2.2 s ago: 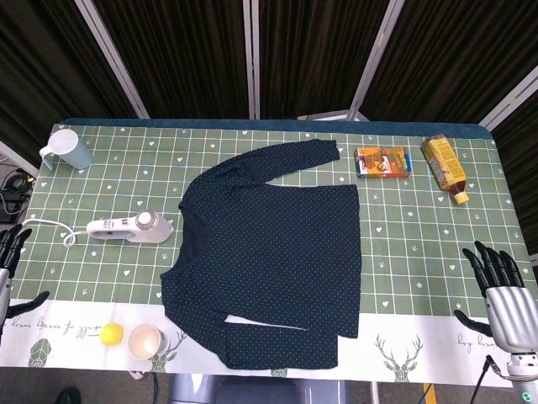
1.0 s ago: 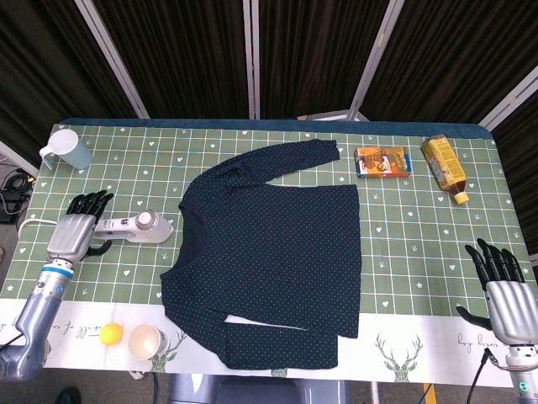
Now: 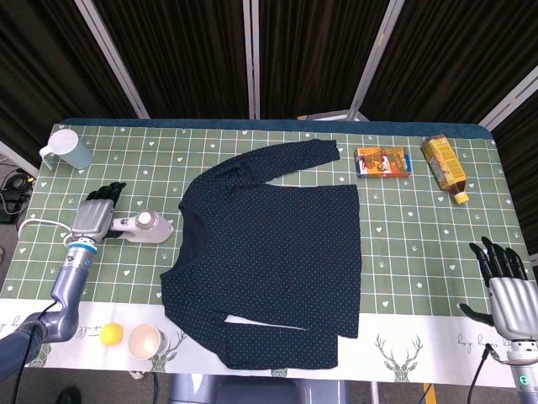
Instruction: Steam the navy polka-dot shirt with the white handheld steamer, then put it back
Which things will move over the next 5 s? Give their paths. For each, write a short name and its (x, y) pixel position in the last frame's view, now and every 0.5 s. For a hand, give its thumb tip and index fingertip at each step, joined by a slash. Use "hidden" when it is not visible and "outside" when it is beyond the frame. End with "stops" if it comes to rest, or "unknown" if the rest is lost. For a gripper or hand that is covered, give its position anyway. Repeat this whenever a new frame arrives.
white handheld steamer: (132, 227) (132, 225) (148, 225) (183, 231) (218, 245) (228, 255) (236, 267) (246, 278) (243, 277) (225, 264) (225, 266)
left robot hand: (123, 231)/(125, 183) (123, 227)/(125, 212) (135, 228)/(140, 213) (168, 233)/(176, 217) (204, 244)/(215, 229) (215, 254)/(228, 239) (223, 265)/(236, 250) (233, 276)/(246, 260) (231, 274)/(243, 258) (213, 262)/(225, 246) (212, 264)/(225, 248)
right robot hand: (460, 305)/(470, 243) (459, 304)/(468, 243) (459, 304)/(467, 244) (462, 303)/(473, 242) (468, 301)/(481, 240) stops

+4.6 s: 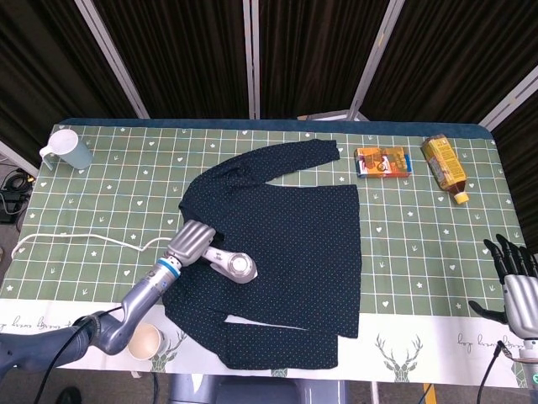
white handheld steamer: (221, 262) (226, 267) (240, 276) (248, 282) (234, 271) (224, 265) (226, 266) (243, 277) (248, 281) (236, 273) (216, 262)
left robot hand: (208, 260)/(221, 244) (213, 265)/(226, 249) (227, 275)/(240, 258) (235, 280)/(249, 263) (221, 270)/(235, 254) (211, 263)/(224, 247) (213, 264)/(226, 248) (231, 276)/(244, 260) (235, 279)/(249, 263) (223, 272)/(237, 255) (203, 261)/(216, 245)

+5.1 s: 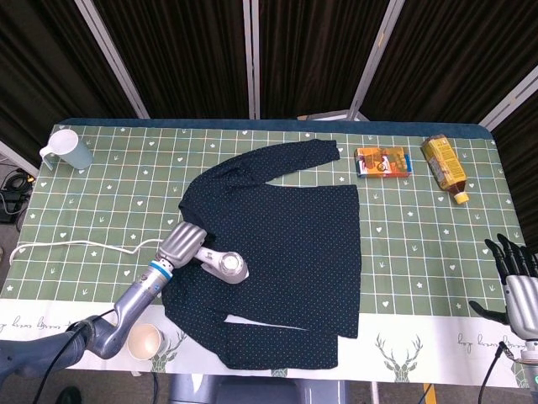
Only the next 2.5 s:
white handheld steamer: (212, 260) (188, 241) (156, 227) (132, 227) stops
left robot hand: (199, 259)/(212, 242) (175, 244)/(183, 226) (144, 233)/(148, 214) (123, 233)/(127, 207) (122, 239)/(123, 184) (97, 244)/(92, 184)

